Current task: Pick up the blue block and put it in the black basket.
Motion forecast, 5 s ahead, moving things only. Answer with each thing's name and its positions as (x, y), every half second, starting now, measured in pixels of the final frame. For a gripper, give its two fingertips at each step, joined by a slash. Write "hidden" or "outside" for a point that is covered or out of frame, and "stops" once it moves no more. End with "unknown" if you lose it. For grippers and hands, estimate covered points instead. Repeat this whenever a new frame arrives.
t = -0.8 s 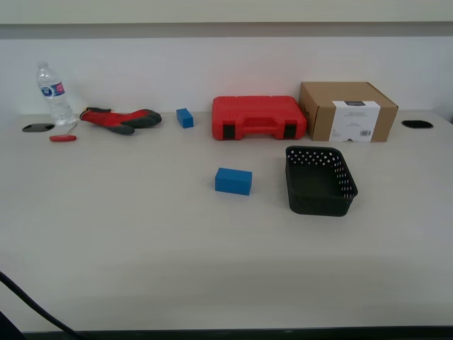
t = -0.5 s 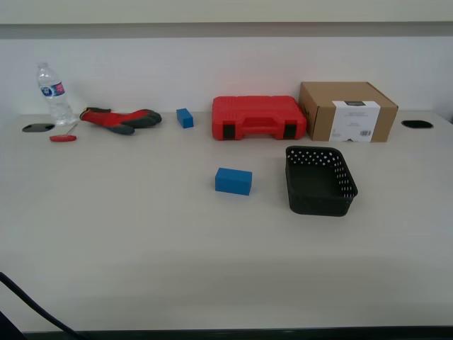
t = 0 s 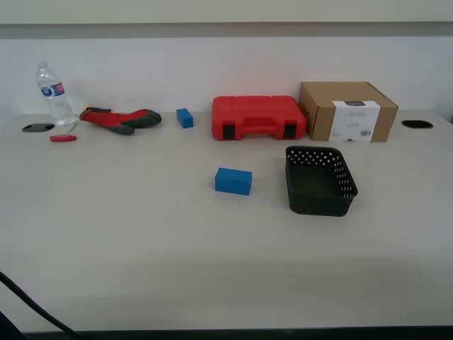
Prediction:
blue block: (234, 181) (234, 181) (234, 181) (234, 181) (234, 181) (232, 177) (231, 189) (233, 190) (243, 186) (312, 129) (333, 137)
robot's left gripper: outside (157, 78)/(157, 78) (214, 170)/(214, 170) (236, 188)/(236, 188) (236, 181)/(242, 200) (228, 185)/(232, 206) (243, 166)/(244, 167) (232, 178)/(240, 202) (225, 195)/(229, 205) (293, 144)/(300, 154) (314, 154)/(322, 163)

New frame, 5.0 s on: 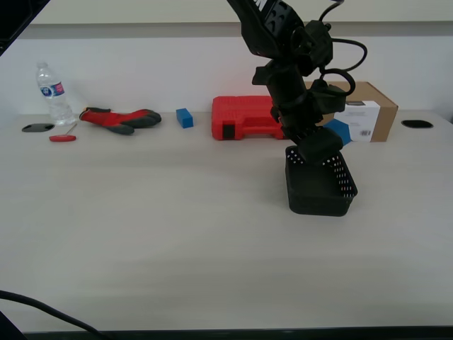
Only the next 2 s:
blue block: (333, 137) (314, 188) stops
robot's left gripper: (314, 154)/(322, 163) (311, 154)/(327, 170) (307, 145)/(307, 145) (283, 136)/(283, 136) (284, 135)/(284, 135)

